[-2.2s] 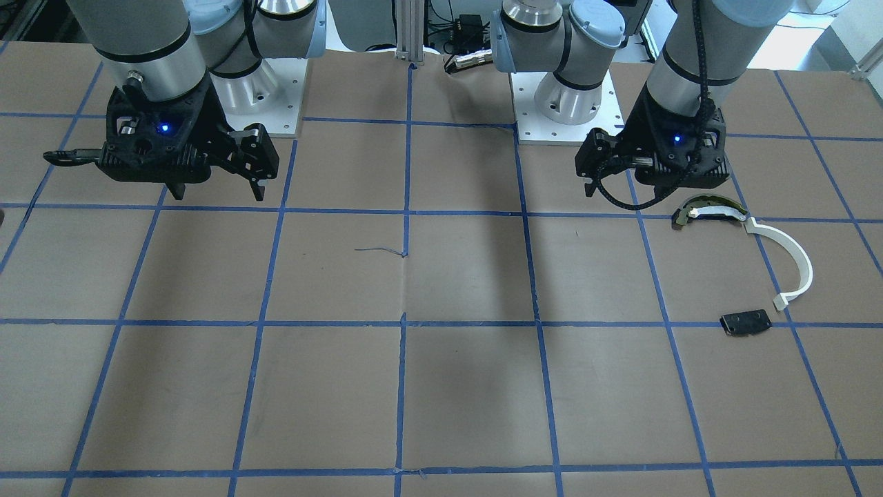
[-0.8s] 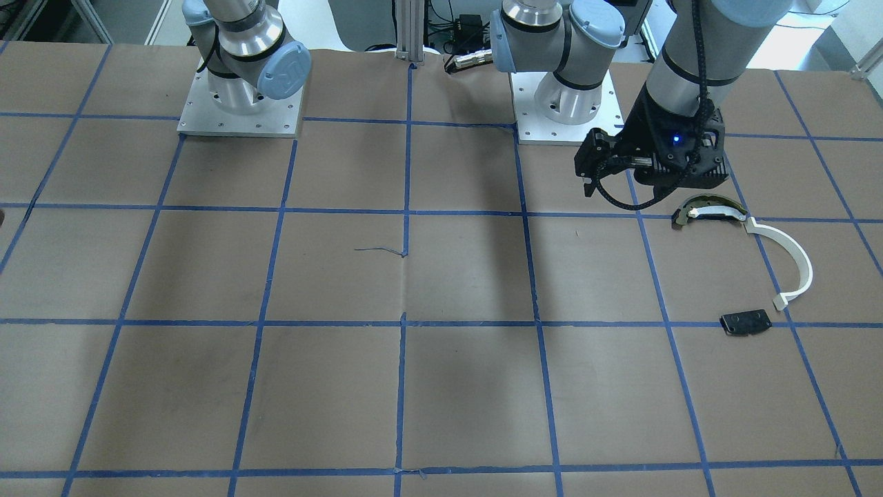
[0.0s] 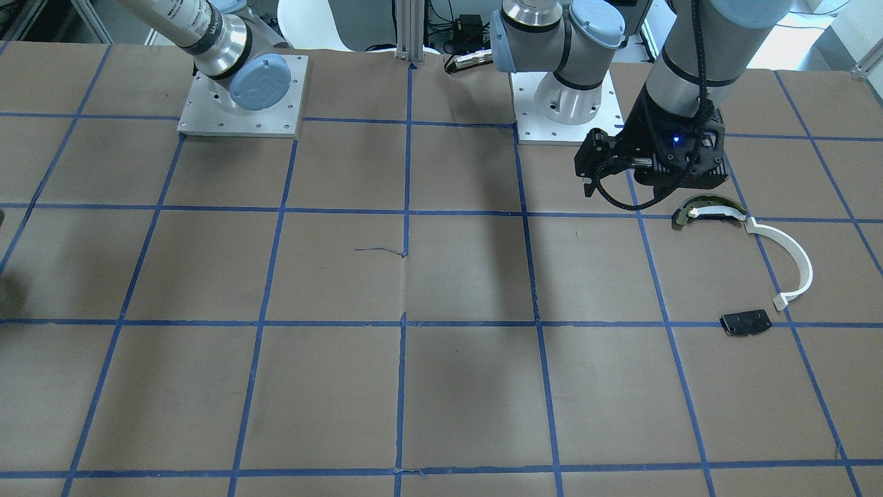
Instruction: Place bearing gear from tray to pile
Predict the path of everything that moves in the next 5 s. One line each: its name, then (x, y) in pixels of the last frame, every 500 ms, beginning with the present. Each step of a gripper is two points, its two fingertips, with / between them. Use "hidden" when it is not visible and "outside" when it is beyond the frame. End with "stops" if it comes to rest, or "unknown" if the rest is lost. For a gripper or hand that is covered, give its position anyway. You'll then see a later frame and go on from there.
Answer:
robot's left gripper: (651, 197)/(589, 194) (651, 198)/(589, 194) (652, 198)/(589, 194) (653, 198)/(590, 194) (653, 198)/(590, 194) (654, 198)/(591, 195) (654, 198)/(592, 195) (655, 199)/(593, 196) (654, 201)/(592, 198) (651, 204)/(590, 201) (626, 220)/(567, 216)
robot's right gripper: outside outside outside outside outside outside (147, 313)/(130, 317) (379, 292)/(365, 294) (437, 278)/(424, 280) (433, 289)/(393, 297) (270, 288)/(207, 310)

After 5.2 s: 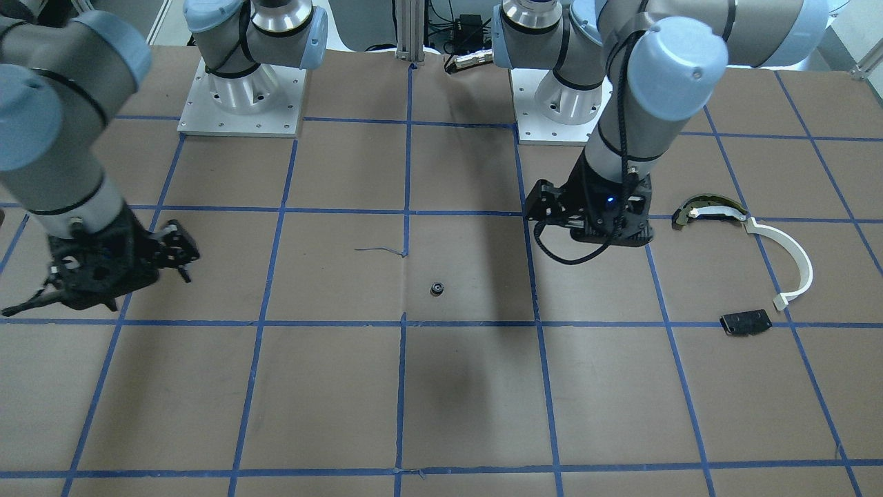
robot's left gripper: (593, 238)/(536, 233) (521, 274)/(468, 265) (480, 288)/(433, 276) (468, 299)/(422, 286) (466, 300)/(423, 288) (463, 299)/(427, 289) (461, 297)/(430, 288) (452, 291)/(440, 288) (459, 294)/(448, 291) (548, 306)/(535, 306) (700, 298)/(687, 299)
robot's right gripper: (178, 278)/(110, 304) (5, 243)/outside outside outside outside outside outside outside outside outside (88, 266)/(73, 280)

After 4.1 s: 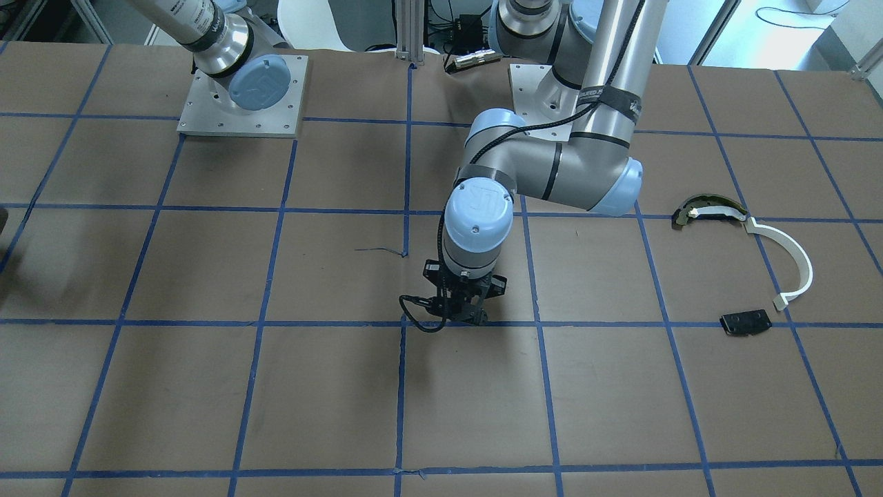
robot's left gripper: (470, 296)/(458, 293) (580, 308)/(567, 308) (722, 291)/(709, 293) (751, 277)/(740, 279) (744, 278)/(733, 280) (742, 272)/(732, 274) (757, 269)/(721, 277) (738, 311)/(688, 315) (599, 326)/(543, 323) (503, 307)/(453, 298) (476, 293)/(429, 283)
robot's right gripper: outside outside (132, 270)/(117, 283) (305, 276)/(290, 285) (418, 267)/(404, 271) (442, 281)/(419, 287) (369, 297)/(310, 306) (244, 244)/(172, 248) (262, 200)/(187, 204) (242, 195)/(165, 202) (229, 178)/(149, 183)

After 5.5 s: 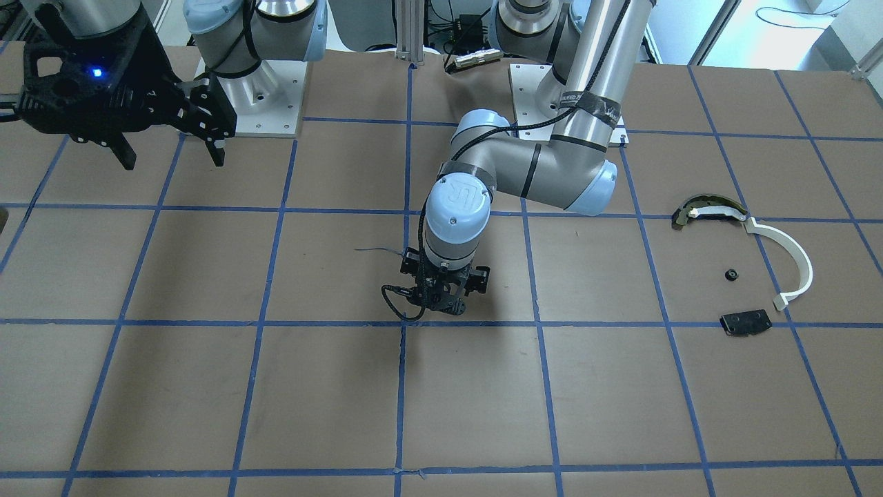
robot's left gripper: (465, 291)/(420, 279) (459, 290)/(420, 280) (450, 289)/(425, 282) (445, 291)/(433, 288) (535, 325)/(521, 323) (694, 329)/(680, 328) (759, 300)/(746, 299) (745, 284)/(733, 283) (740, 278)/(729, 277) (733, 274)/(722, 273) (739, 273)/(715, 272)
robot's right gripper: (218, 161)/(136, 163) (225, 182)/(146, 184) (231, 189)/(155, 190) (235, 186)/(159, 188) (237, 188)/(163, 189) (238, 188)/(164, 190) (237, 190)/(162, 192) (235, 190)/(160, 192) (228, 186)/(150, 189) stops

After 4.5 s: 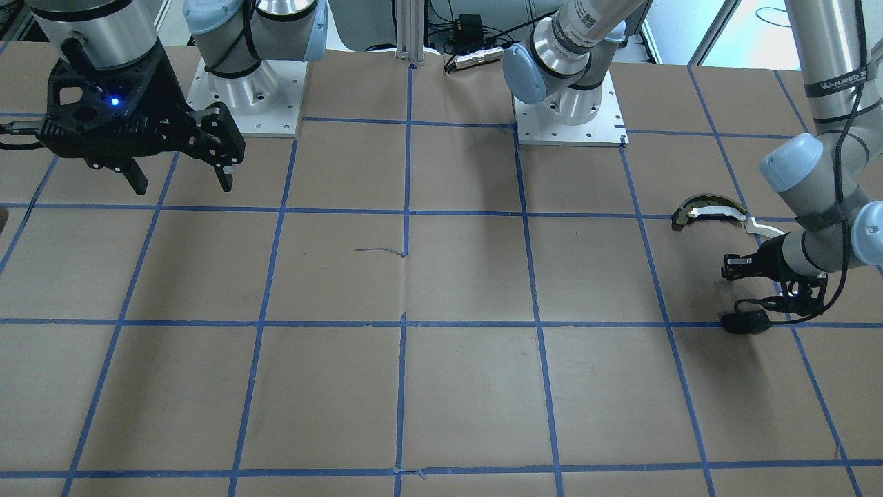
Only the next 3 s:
robot's left gripper: (733, 274)/(722, 273) (739, 273)/(715, 271) (766, 276)/(722, 273) (788, 288)/(736, 289) (750, 256)/(687, 258) (670, 213)/(604, 205) (640, 203)/(577, 193)

